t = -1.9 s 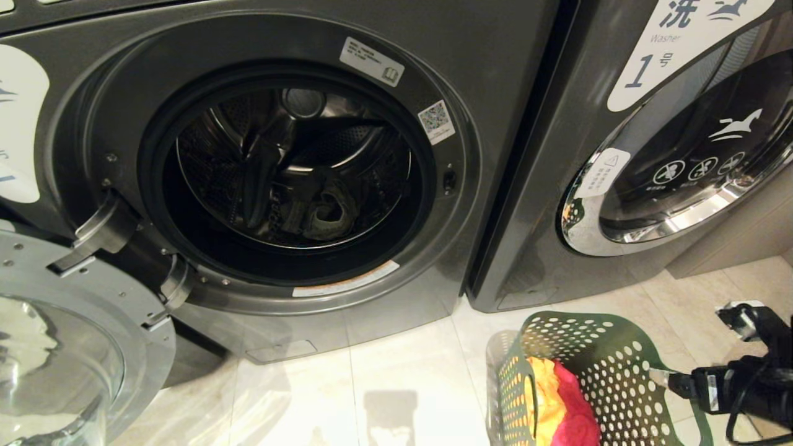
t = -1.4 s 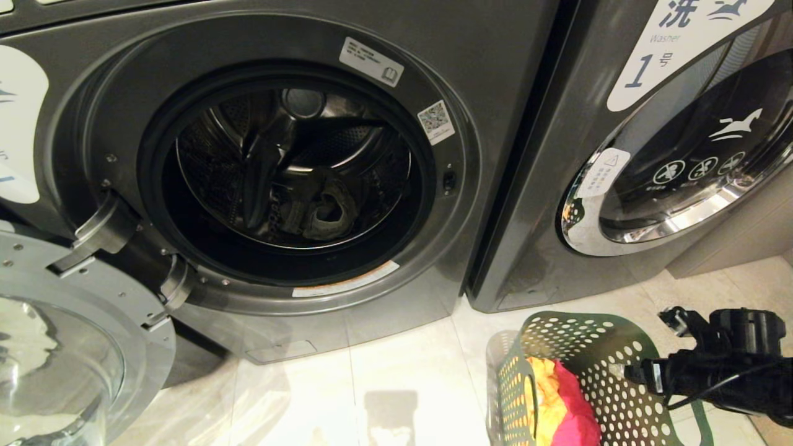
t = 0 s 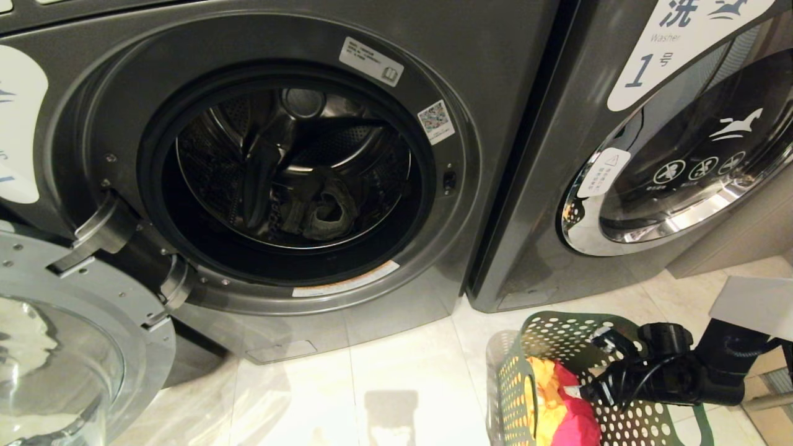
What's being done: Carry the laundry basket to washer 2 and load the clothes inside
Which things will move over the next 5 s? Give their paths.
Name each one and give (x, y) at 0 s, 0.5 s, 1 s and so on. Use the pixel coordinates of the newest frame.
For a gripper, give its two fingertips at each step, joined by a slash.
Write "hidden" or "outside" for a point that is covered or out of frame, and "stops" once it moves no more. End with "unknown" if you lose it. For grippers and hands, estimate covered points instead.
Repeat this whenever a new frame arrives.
robot's right gripper: (565, 387)/(594, 369) (555, 386)/(581, 368) (550, 388)/(576, 369) (547, 388)/(572, 370) (543, 398)/(569, 379) (553, 414)/(579, 396) (562, 423)/(589, 405) (562, 438)/(586, 416) (567, 445)/(592, 422) (565, 445)/(587, 425) (575, 442)/(578, 439)

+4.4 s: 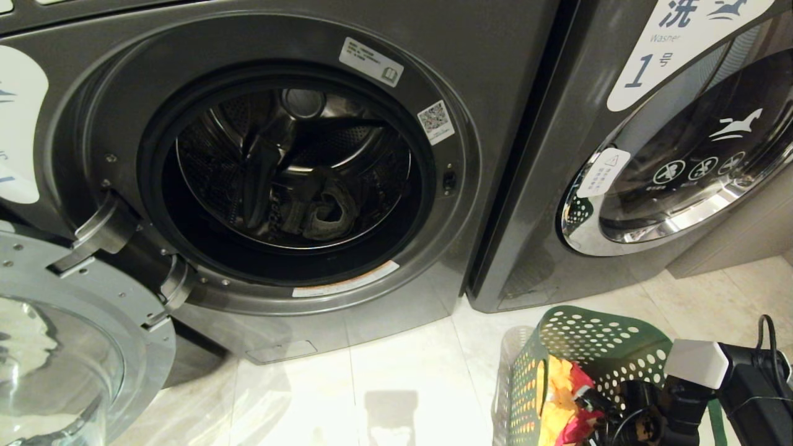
robot's right gripper: outside/(590, 424) (571, 445)/(582, 435) (577, 435)/(578, 434) (590, 415)/(591, 414) (598, 395)/(599, 394) (582, 368)/(583, 367) (568, 350)/(569, 349) (576, 362)/(579, 359) (573, 375)/(591, 357) (571, 385)/(595, 363) (566, 392)/(592, 369)

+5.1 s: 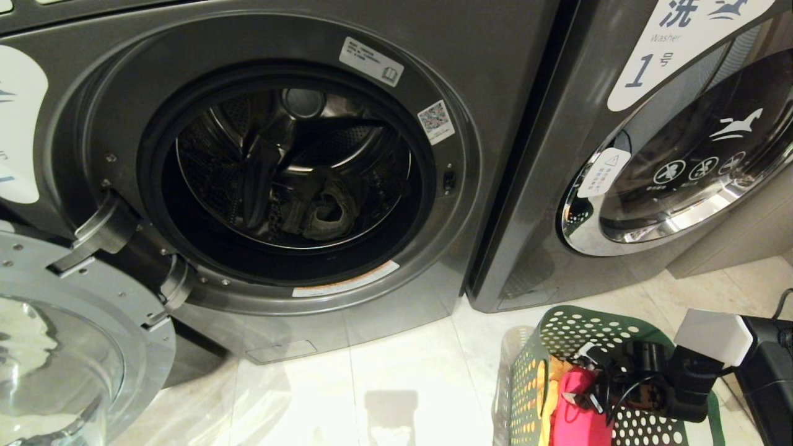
pink-red garment: (581, 413) (581, 414) (582, 412) (587, 404) (607, 381) (624, 358) (612, 341) (600, 324) (590, 313) (580, 308) (553, 274)
green perforated laundry basket: (610, 389) (610, 389) (610, 389) (610, 389) (610, 389) (610, 389) (619, 394) (628, 398) (656, 407) (719, 425) (743, 437)
robot's right gripper: (565, 393)/(591, 370) (572, 390)/(584, 380) (580, 390)/(582, 388) (600, 376)/(603, 374) (639, 368)/(642, 366) (681, 304)/(685, 300) (673, 222)/(678, 218) (630, 228)/(635, 222) (618, 235)/(622, 228) (608, 211)/(614, 206) (610, 180)/(615, 177)

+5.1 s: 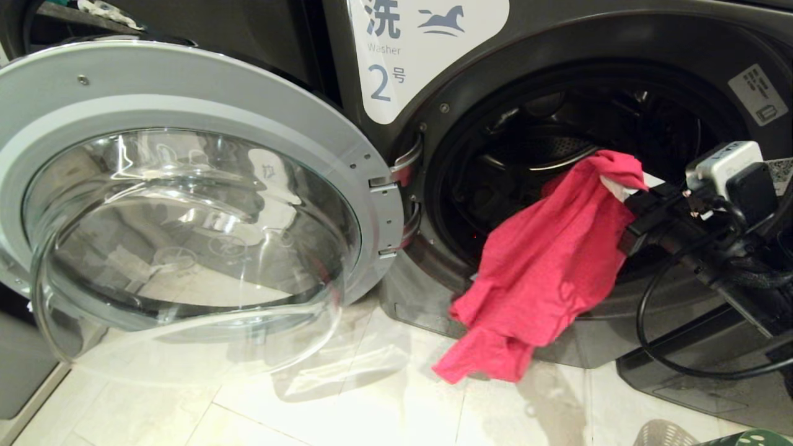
pink-red garment: (546, 265) (533, 262) (519, 258) (514, 256) (512, 254) (515, 247) (512, 254) (509, 268) stops
robot's right gripper: (610, 167)/(615, 164) (590, 124)/(595, 122) (557, 142)/(561, 141) (547, 130)/(551, 129) (547, 119)/(551, 119) (559, 111)/(563, 111) (547, 116)/(558, 115) (528, 132)/(566, 127) (514, 168)/(561, 156) (525, 177)/(583, 160) (556, 268)/(619, 243)

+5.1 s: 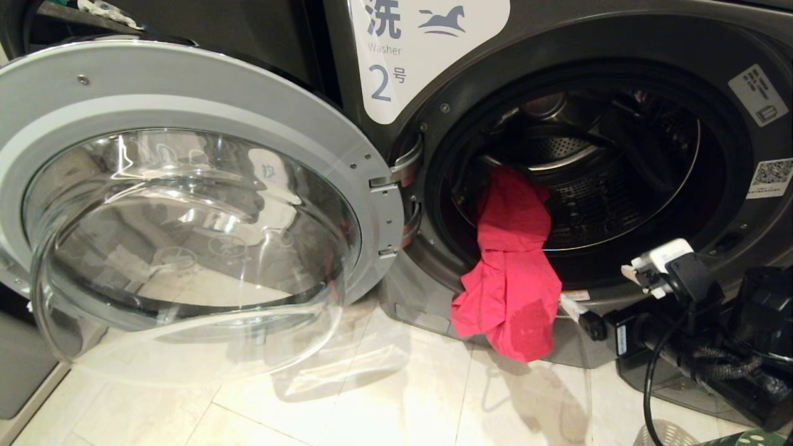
pink-red garment: (508, 269) (508, 269) (508, 269) (508, 269) (508, 269) (508, 268) (508, 265) (509, 248) (510, 229) (511, 208) (517, 179)
robot's right gripper: (565, 295)/(628, 269) (553, 359)/(614, 340) (519, 340)/(580, 333) (509, 331)/(564, 327) (499, 322)/(550, 320) (502, 314)/(551, 314) (523, 314)/(538, 314) (538, 308)/(541, 307) (537, 210)/(540, 210) (531, 148)/(535, 148) (553, 122)/(557, 121)

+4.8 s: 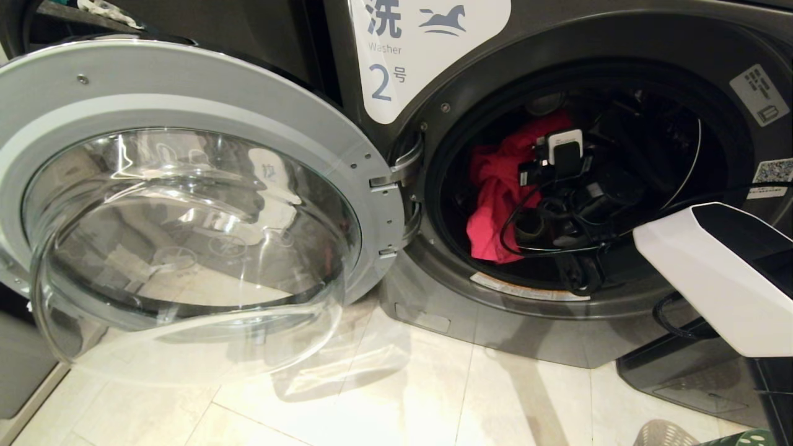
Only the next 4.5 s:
pink-red garment: (512, 185) (523, 172) (528, 169) (520, 184) (510, 196) (504, 202) stops
robot's right gripper: (543, 129)/(547, 129) (563, 117)/(566, 116) (573, 114)/(579, 113) (554, 127)/(593, 120) (533, 193)/(578, 183) (528, 200)/(578, 189) (538, 235)/(598, 217) (617, 320)/(690, 289) (729, 295)/outside outside

